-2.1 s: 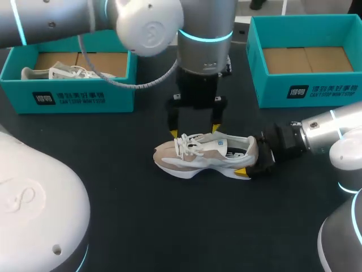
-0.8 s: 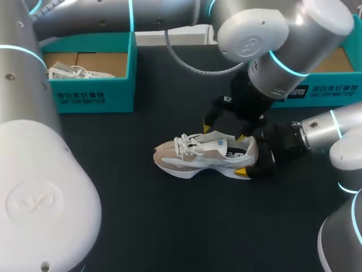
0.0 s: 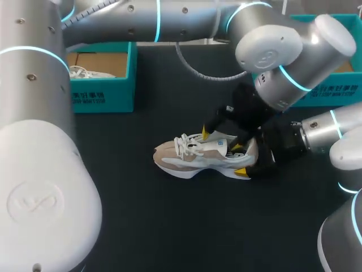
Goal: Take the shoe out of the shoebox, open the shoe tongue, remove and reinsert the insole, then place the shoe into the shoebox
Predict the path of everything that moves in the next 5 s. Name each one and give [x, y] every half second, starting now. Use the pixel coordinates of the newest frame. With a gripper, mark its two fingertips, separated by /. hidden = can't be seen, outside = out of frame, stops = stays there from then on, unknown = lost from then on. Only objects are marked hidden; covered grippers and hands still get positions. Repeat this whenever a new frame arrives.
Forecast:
robot's left gripper: [204, 140]/[228, 148] [198, 145]/[220, 154] [196, 145]/[209, 150] [195, 142]/[196, 142] [183, 141]/[187, 142] [165, 140]/[179, 143] [145, 145]/[162, 149] [146, 145]/[167, 150] [152, 126]/[180, 131] [173, 104]/[202, 117] [198, 90]/[221, 112]

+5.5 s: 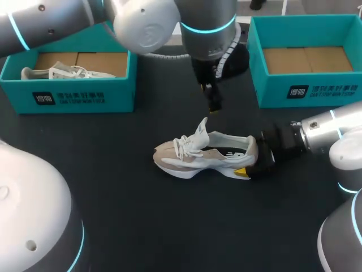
blue and black insole: [208, 156] [208, 156] [208, 156] [208, 156] [208, 156] [208, 156] [208, 156] [208, 156] [208, 156] [208, 154] [210, 149]
robot's left gripper: [206, 93]/[214, 113] [214, 120]/[215, 121] [221, 136]/[221, 136] [221, 142]/[221, 142] [225, 148]/[225, 149] [229, 161]/[229, 161] [226, 163]/[225, 164] [225, 158]/[224, 167] [224, 162]/[224, 164] [222, 154]/[222, 155] [224, 145]/[224, 146]

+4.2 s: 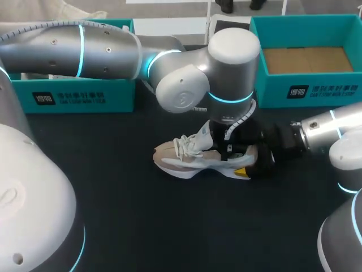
blue and black insole: [208, 156] [209, 152] [210, 146] [218, 147] [223, 147] [223, 147] [223, 147] [223, 147] [223, 147] [223, 146] [227, 144]
robot's left gripper: [223, 162]/[223, 163] [222, 150]/[222, 151] [224, 140]/[224, 141] [236, 142]/[236, 142] [238, 143]/[238, 149] [237, 138]/[238, 155] [235, 143]/[237, 158] [234, 141]/[237, 156] [234, 138]/[237, 152] [235, 140]/[237, 149] [240, 146]/[241, 148]

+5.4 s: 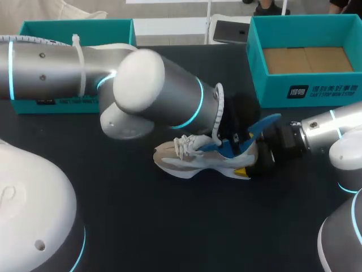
blue and black insole: [236, 142] [252, 117] [249, 79] [235, 76] [238, 74] [243, 76] [246, 84] [247, 101] [236, 111] [224, 115] [221, 118]
robot's left gripper: [248, 136]/[249, 138] [264, 109]/[264, 110] [257, 69]/[258, 70] [240, 66]/[240, 67] [243, 61]/[243, 61] [249, 55]/[250, 54] [249, 54]/[249, 54] [261, 77]/[261, 76] [244, 84]/[244, 84] [226, 83]/[226, 82] [224, 92]/[224, 91]

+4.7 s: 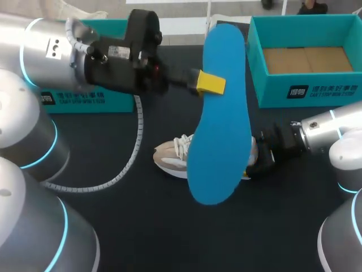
robot's right gripper: [234, 174]/[232, 153] [234, 174]/[232, 153] [236, 173]/[233, 149] [239, 167]/[237, 143] [244, 156]/[242, 135] [242, 152]/[242, 130] [245, 153]/[243, 128] [242, 154]/[241, 130] [227, 149]/[229, 125] [220, 155]/[221, 140] [222, 152]/[223, 151]

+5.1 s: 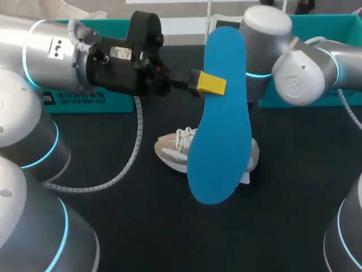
beige and white sneaker: [208, 153] [204, 145] [201, 137] [198, 139] [197, 147] [197, 150] [196, 153] stops
robot's right gripper: [223, 150]/[223, 150] [221, 142]/[222, 141] [219, 141]/[220, 140] [211, 152]/[212, 152] [213, 161]/[214, 161] [208, 166]/[212, 166] [196, 156]/[221, 162] [205, 148]/[229, 155] [202, 129]/[220, 143] [222, 105]/[227, 127] [238, 92]/[239, 116]

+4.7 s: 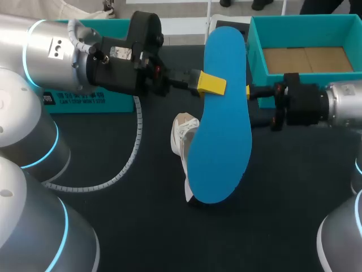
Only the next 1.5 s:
blue and black insole: [221, 118] [215, 111] [209, 104] [204, 99]
robot's left gripper: [225, 91]/[225, 90] [225, 91]/[225, 90] [219, 90]/[219, 89] [203, 91]/[203, 92]
robot's right gripper: [232, 101]/[232, 123] [240, 87]/[240, 110] stops

